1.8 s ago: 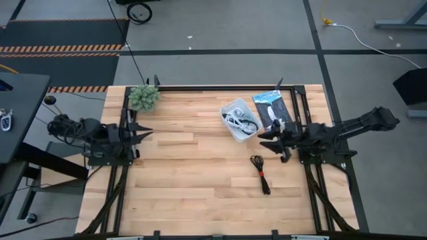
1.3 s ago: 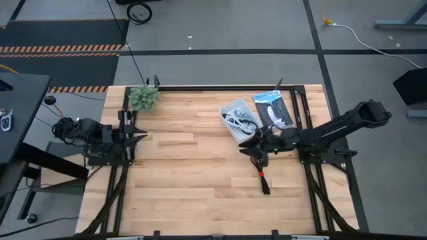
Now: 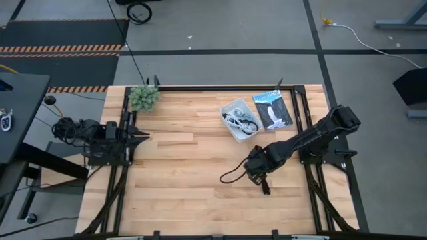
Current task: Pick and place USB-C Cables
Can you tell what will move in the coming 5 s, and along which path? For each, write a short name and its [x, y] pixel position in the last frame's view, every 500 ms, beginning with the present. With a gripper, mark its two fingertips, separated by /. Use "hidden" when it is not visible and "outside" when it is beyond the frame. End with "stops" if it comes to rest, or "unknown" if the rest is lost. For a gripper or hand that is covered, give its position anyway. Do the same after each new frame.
black coiled cable with red strap: [260, 174] [260, 174] [261, 174] [258, 164] [248, 139] [241, 121] [240, 116] [244, 118] stops
robot's left gripper: [149, 135]/[149, 136] [154, 140]/[154, 141] stops
robot's right gripper: [261, 174]/[267, 167] [258, 179]/[265, 172] [261, 178]/[265, 173] [261, 172]/[263, 170] [244, 149]/[246, 146] [240, 120]/[241, 118] [236, 115]/[237, 113] [241, 119]/[243, 117] [243, 118]/[248, 114] [238, 118]/[242, 114] [241, 130]/[244, 125]

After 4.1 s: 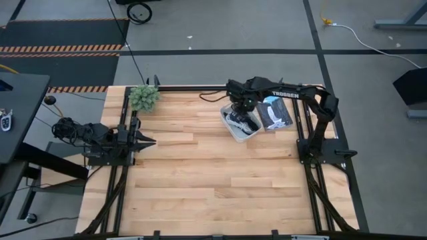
robot's right gripper: [242, 116]/[246, 112] [238, 119]/[242, 115] [245, 128]/[249, 123] [252, 120]/[256, 115] [251, 133]/[253, 128] [251, 141]/[253, 137] [255, 148]/[255, 143] [259, 144]/[260, 139] stops

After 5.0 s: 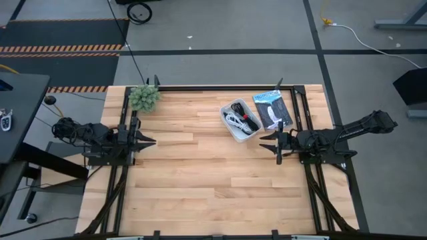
robot's left gripper: [156, 141]/[155, 143] [157, 146]/[157, 148] [157, 146]/[157, 148] [157, 146]/[157, 148] [161, 148]/[161, 149] stops

